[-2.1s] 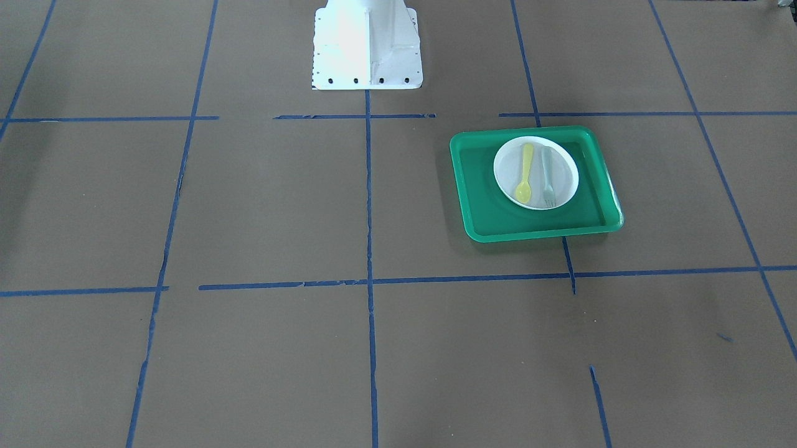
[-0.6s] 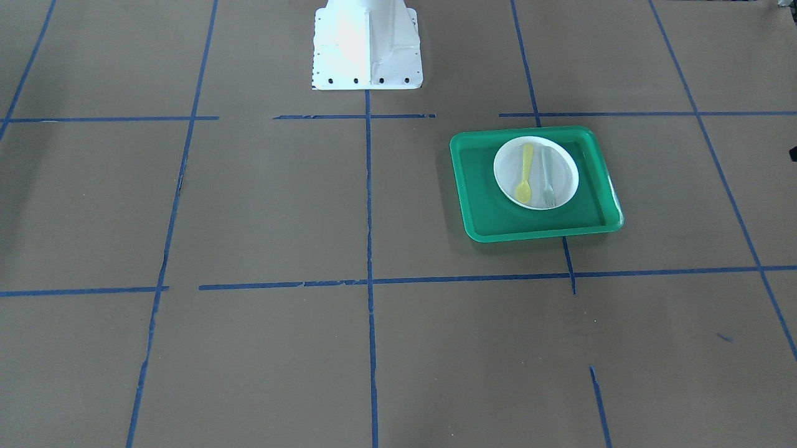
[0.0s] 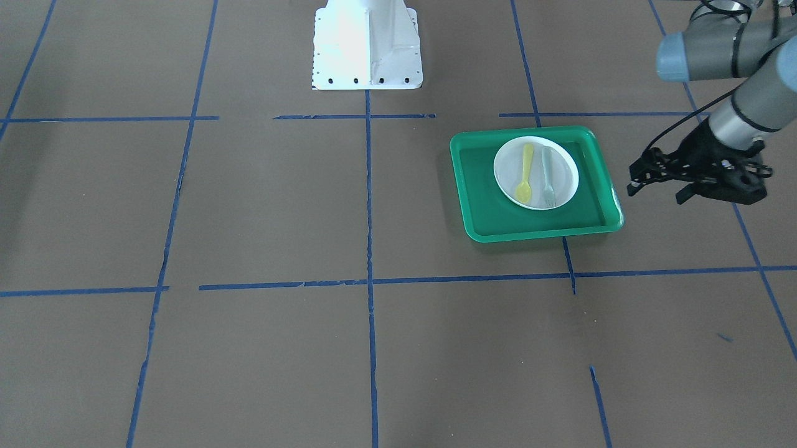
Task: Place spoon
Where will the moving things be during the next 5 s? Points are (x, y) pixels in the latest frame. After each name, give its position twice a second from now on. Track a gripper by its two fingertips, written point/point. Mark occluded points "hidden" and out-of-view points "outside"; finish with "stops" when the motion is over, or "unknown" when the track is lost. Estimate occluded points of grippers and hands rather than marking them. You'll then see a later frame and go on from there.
yellow plastic spoon: (524, 174) (524, 174) (524, 174) (524, 174) (525, 174) (525, 174) (526, 174) (526, 174) (524, 171) (505, 177) (494, 186)
robot's left gripper: (675, 201)/(631, 193) (592, 194)/(558, 189) (551, 184)/(522, 178) (538, 180)/(512, 174) (537, 180)/(512, 175) (535, 180)/(512, 174) (534, 179)/(512, 174) (526, 178)/(517, 176) (526, 174)/(520, 174) (505, 178)/(498, 179) (483, 195)/(476, 196)

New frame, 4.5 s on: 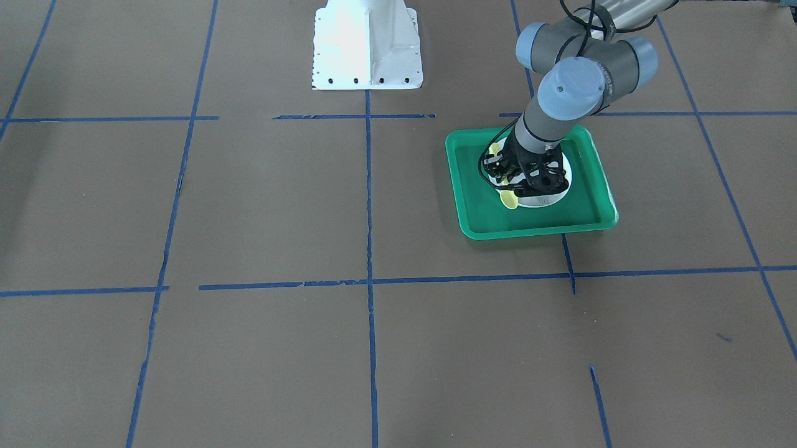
yellow plastic spoon: (503, 178) (493, 186) (483, 194) stops
robot's left gripper: (502, 180)/(496, 180) (483, 195)/(476, 196) (485, 195)/(473, 196) (533, 215)/(507, 219) (675, 236)/(647, 238) outside outside outside outside stops

